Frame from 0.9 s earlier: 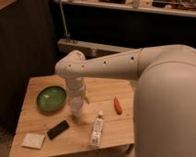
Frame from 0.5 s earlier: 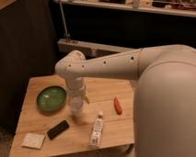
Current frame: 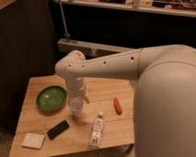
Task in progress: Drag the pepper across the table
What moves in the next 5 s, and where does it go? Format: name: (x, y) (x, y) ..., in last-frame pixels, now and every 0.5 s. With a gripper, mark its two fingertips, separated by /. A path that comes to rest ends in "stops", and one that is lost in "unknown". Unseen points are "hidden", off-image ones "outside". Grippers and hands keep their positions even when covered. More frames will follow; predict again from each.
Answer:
robot's right gripper: (69, 103)/(88, 101) (69, 103)/(88, 101) (69, 103)/(88, 101) (71, 103)/(90, 101) (74, 102)/(93, 100) (76, 100)/(95, 99) (81, 99)/(100, 99) (90, 102)/(109, 103) (97, 103)/(115, 105) (96, 103)/(114, 106) (97, 105)/(115, 107)

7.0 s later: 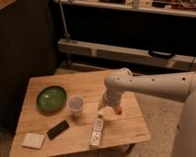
robot's right gripper: (98, 108)/(115, 111) (99, 105)/(115, 108) (105, 93)/(120, 95) (110, 91)/(123, 92) (109, 92)/(123, 94) stops

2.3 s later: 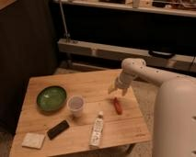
robot's right gripper: (108, 92)/(122, 94) (109, 92)/(123, 94) (109, 92)/(123, 94) (109, 92)/(123, 94) (109, 93)/(123, 94) (109, 93)/(123, 94) (109, 93)/(123, 95) (109, 93)/(123, 95) (109, 93)/(123, 95) (110, 93)/(123, 95) (110, 99)/(124, 100)

